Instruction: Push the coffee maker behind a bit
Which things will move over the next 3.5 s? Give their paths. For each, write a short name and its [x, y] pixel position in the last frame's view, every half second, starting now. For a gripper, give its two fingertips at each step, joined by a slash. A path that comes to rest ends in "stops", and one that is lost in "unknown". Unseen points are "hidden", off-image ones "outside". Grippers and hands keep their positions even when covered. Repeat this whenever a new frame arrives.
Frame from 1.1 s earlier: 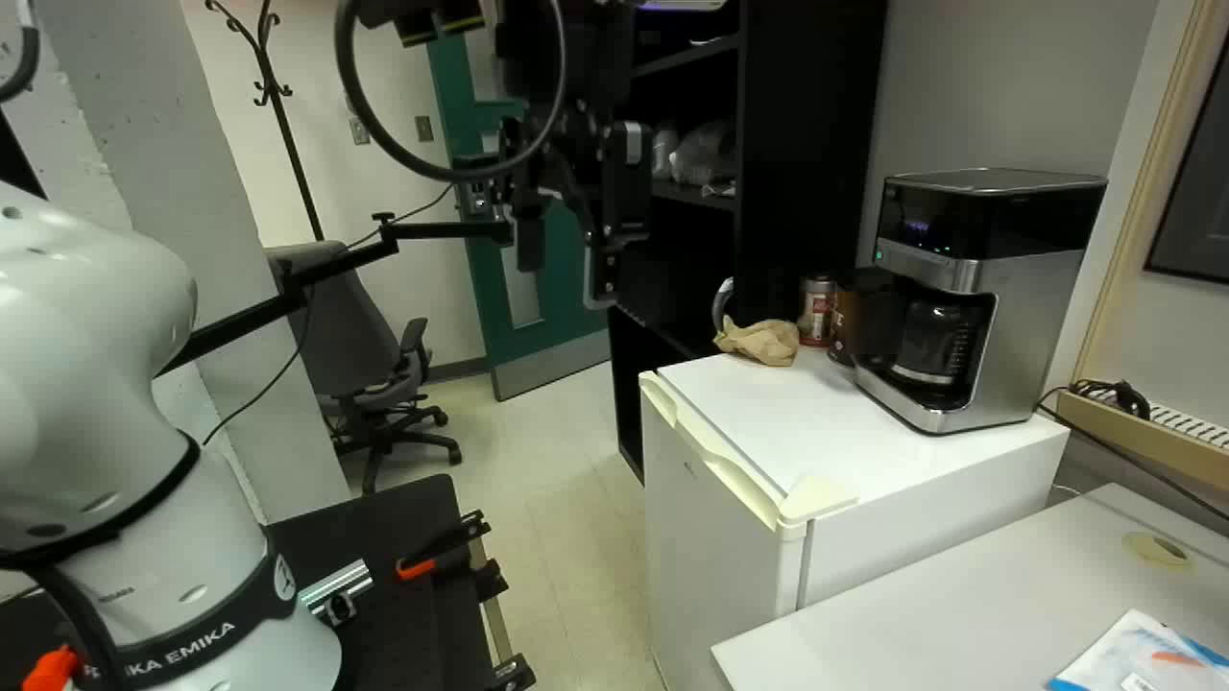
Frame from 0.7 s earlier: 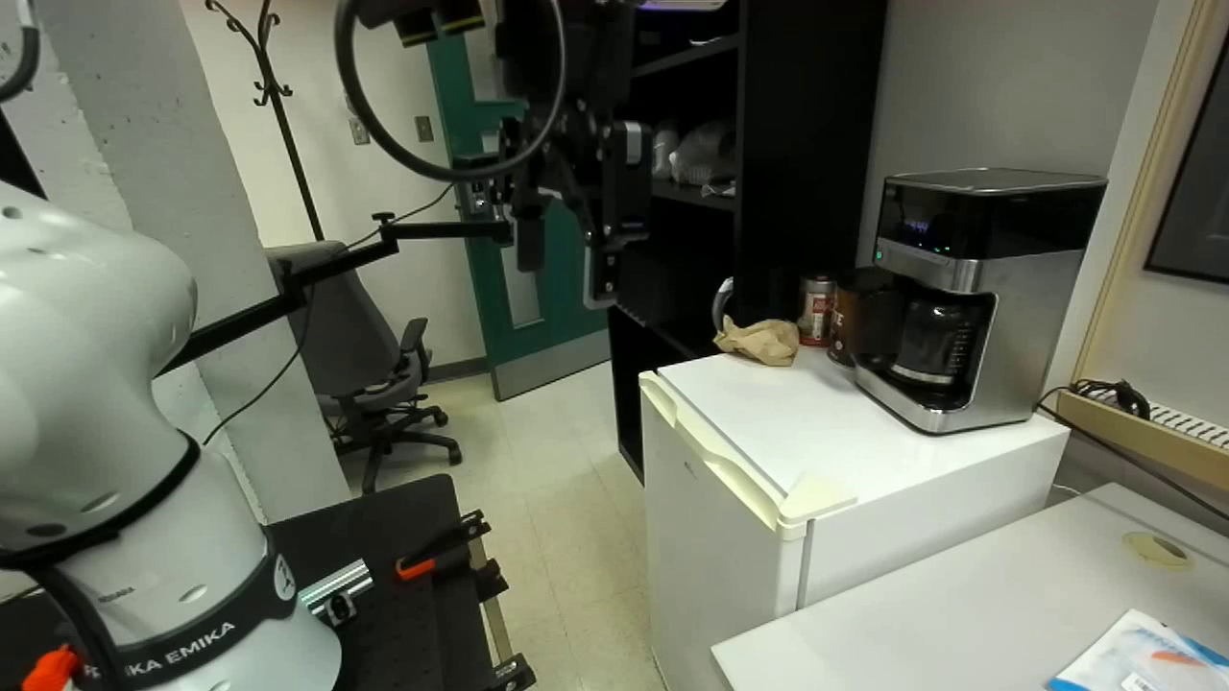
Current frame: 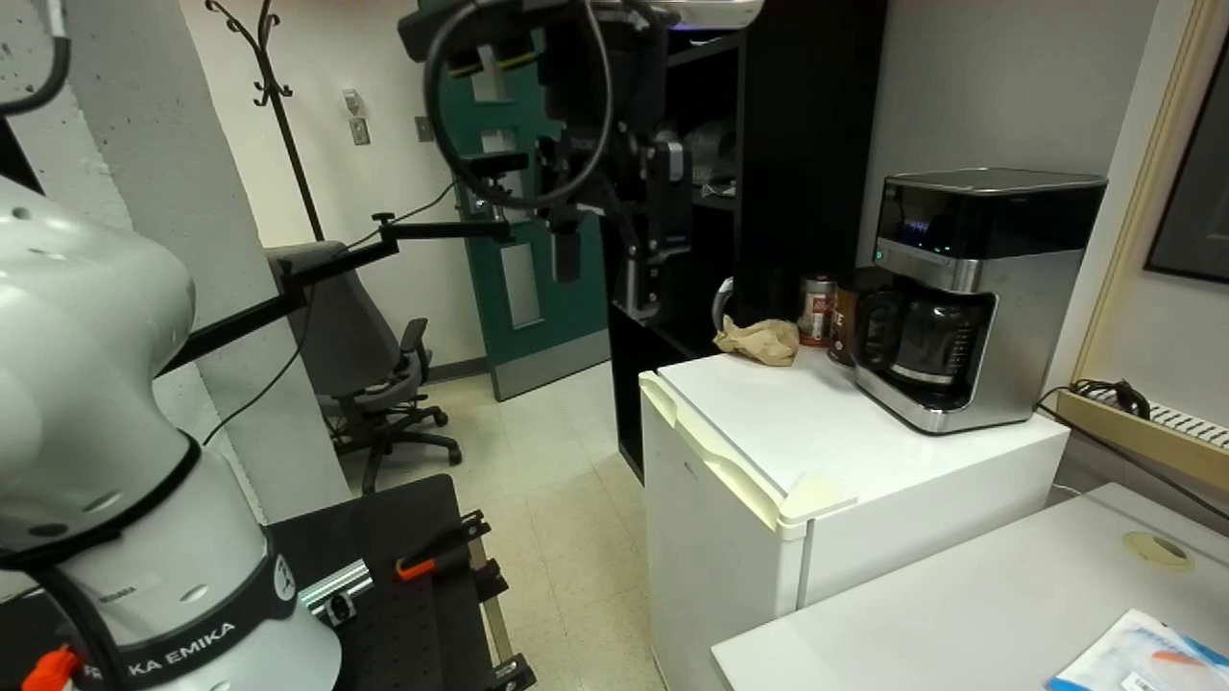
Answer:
gripper: [645, 317]/[575, 288] [744, 343]/[687, 327] [832, 337]/[822, 338] [916, 303]/[915, 303] [915, 267]/[914, 268] [928, 264]/[927, 265] [930, 263]/[930, 264] [919, 273]/[918, 274]

